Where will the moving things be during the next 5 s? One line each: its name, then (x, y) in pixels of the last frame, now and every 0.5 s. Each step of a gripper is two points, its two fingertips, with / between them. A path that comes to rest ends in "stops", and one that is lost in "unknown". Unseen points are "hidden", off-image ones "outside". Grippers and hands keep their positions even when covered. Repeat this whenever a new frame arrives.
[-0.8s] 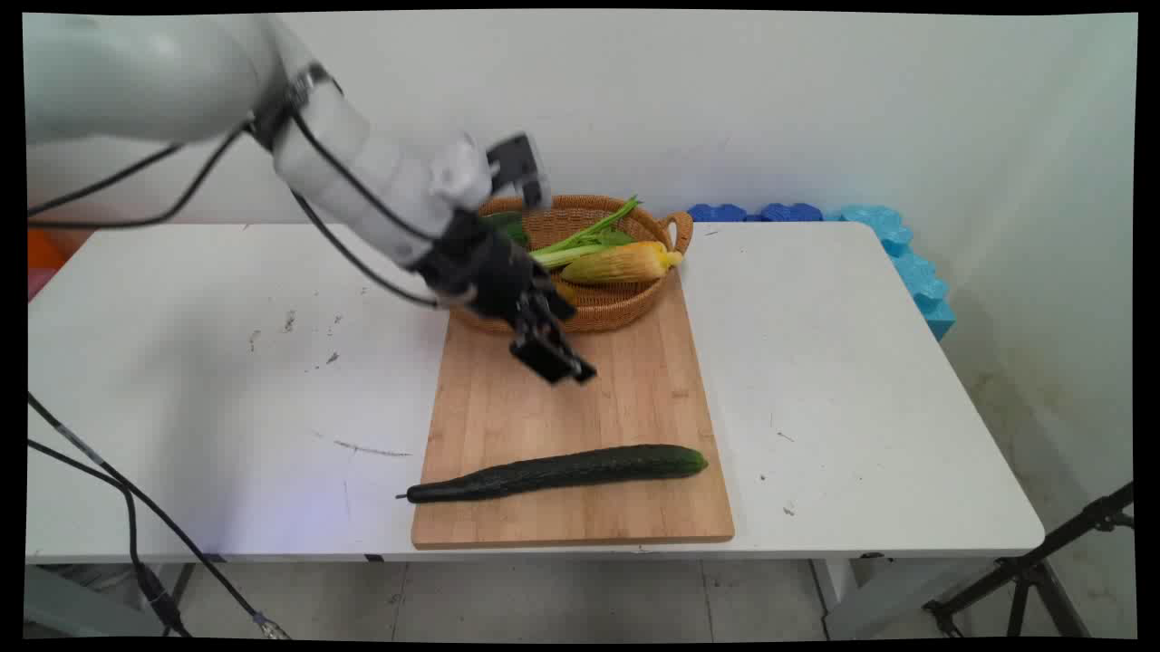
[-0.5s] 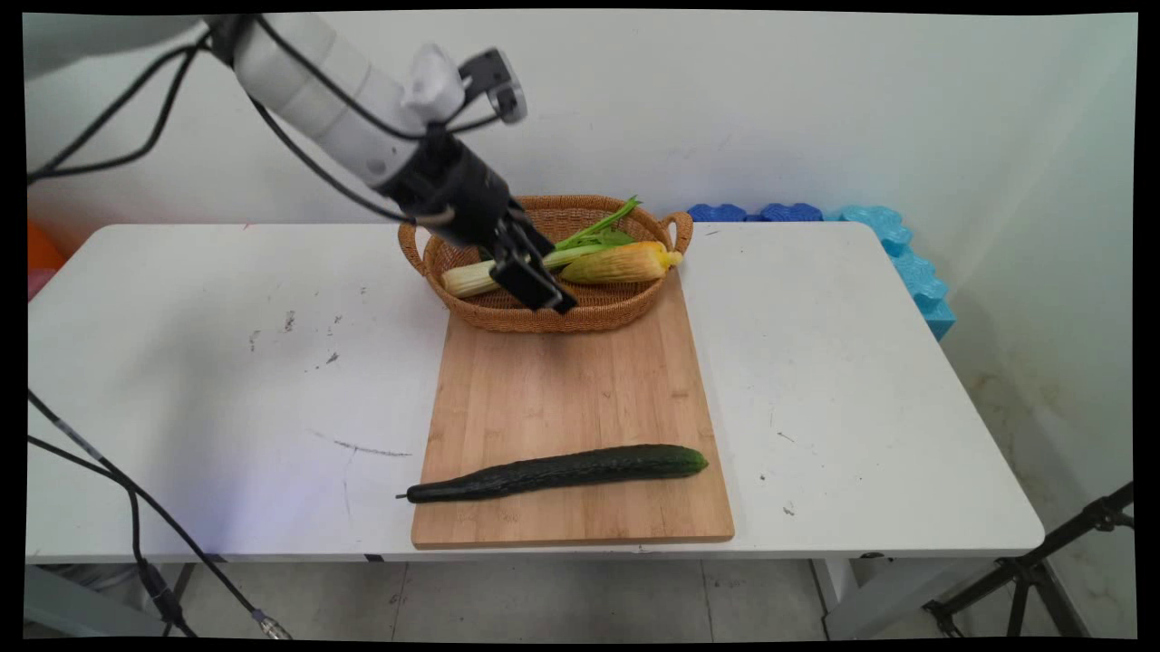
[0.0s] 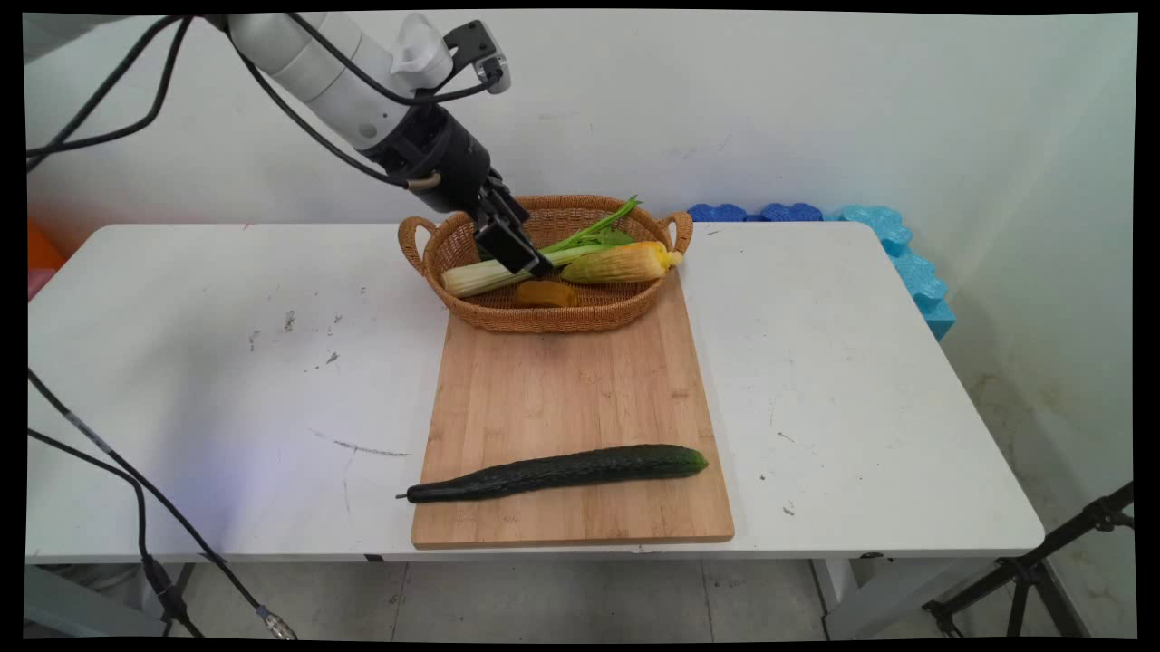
brown potato: (547, 295) (547, 295) (547, 295) (547, 295) (547, 295) (554, 279) (568, 250) (591, 234) (609, 279) (620, 346) (623, 375)
black robot gripper: (527, 272)/(549, 270) (527, 277)/(542, 270) (535, 294)/(543, 277) (542, 312)/(544, 285) (541, 311)/(542, 288) (551, 296)/(553, 274) (570, 267)/(572, 247) (605, 251)/(603, 231) (631, 297)/(627, 276) (643, 362)/(638, 343) (644, 391)/(639, 371)

